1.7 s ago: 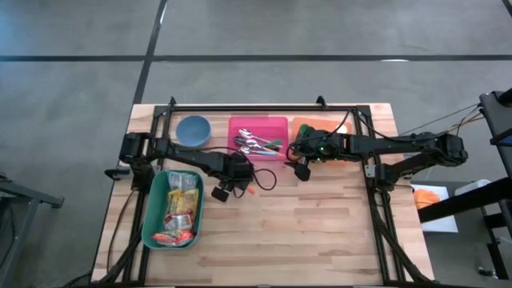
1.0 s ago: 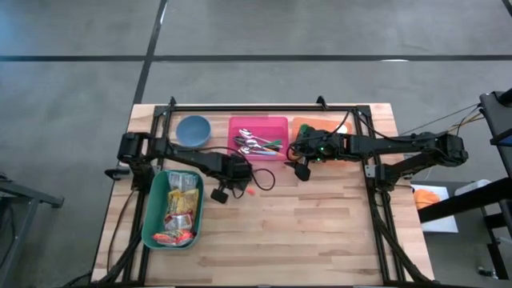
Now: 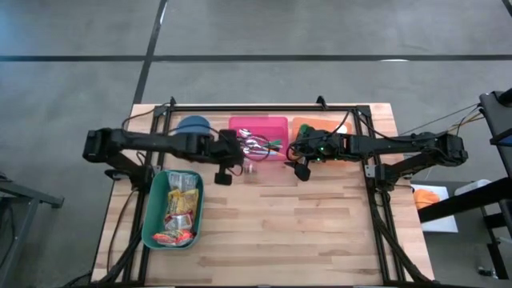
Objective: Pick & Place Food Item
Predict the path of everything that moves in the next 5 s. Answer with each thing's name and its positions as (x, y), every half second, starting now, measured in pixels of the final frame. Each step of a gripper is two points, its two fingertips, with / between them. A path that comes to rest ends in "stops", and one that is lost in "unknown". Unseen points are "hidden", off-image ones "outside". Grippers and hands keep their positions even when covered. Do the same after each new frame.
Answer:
orange-handled utensil: (239, 160) (251, 149) (258, 145) (261, 148) (262, 149) stops
robot's left gripper: (238, 159)/(238, 159) (246, 133)/(246, 133) (248, 143)/(248, 143) (250, 151)/(250, 151) (247, 154)/(247, 154) (247, 154)/(247, 154) (247, 153)/(247, 155) (249, 145)/(249, 154) (249, 140)/(252, 150) (247, 140)/(250, 151) (245, 162)/(245, 173)

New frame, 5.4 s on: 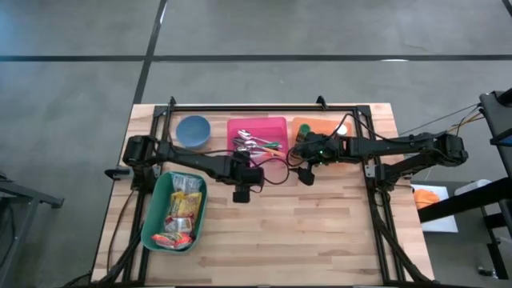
small glass shaker: hidden hidden hidden hidden hidden hidden hidden (269, 182) (271, 184) (273, 183) (280, 167)
robot's left gripper: (247, 171)/(248, 181) (248, 165)/(249, 175) (250, 164)/(251, 178) (250, 169)/(251, 181) (251, 174)/(252, 183) (259, 179)/(260, 188) (265, 171)/(267, 181) (268, 182)/(270, 192) (271, 182)/(273, 193) stops
robot's right gripper: (289, 170)/(293, 153) (289, 173)/(292, 156) (289, 173)/(292, 156) (289, 174)/(291, 157) (289, 175)/(291, 157) (285, 183)/(285, 164) (276, 189)/(277, 169) (270, 187)/(273, 168) (271, 191)/(272, 172) (271, 189)/(271, 180) (271, 189)/(271, 180)

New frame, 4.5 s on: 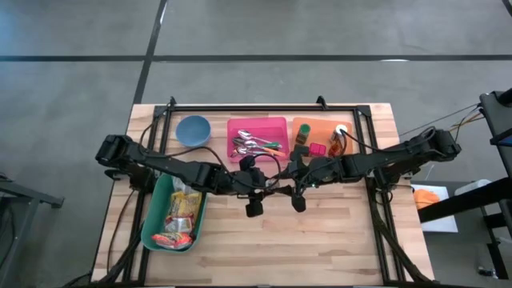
small glass shaker: (272, 184) (280, 169) (287, 153) (295, 138) hidden hidden hidden hidden hidden hidden (314, 140)
robot's left gripper: (271, 182)/(273, 192) (271, 181)/(274, 195) (264, 174)/(270, 196) (241, 175)/(249, 194) (236, 169)/(245, 190) (221, 169)/(225, 187) (218, 170)/(220, 187) stops
robot's right gripper: (271, 189)/(271, 180) (271, 189)/(271, 180) (273, 185)/(274, 176) (297, 150)/(301, 142) (317, 129)/(323, 124) (315, 133)/(321, 128) (312, 140)/(317, 135) (310, 141)/(315, 136) (309, 144)/(317, 136) (309, 145)/(319, 134) (313, 140)/(322, 129)

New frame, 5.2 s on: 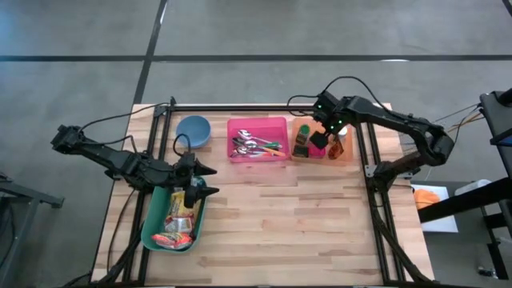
robot's left gripper: (217, 173)/(219, 190) (214, 167)/(215, 187) (207, 165)/(207, 186) (204, 168)/(202, 189) (202, 170)/(198, 191) (206, 175)/(201, 195) stops
robot's right gripper: (316, 140)/(325, 129) (320, 133)/(324, 129) (315, 142)/(315, 141) (311, 167)/(310, 166) (312, 184)/(312, 183) (313, 191)/(313, 190) (316, 192)/(316, 191) (322, 189)/(322, 188) stops

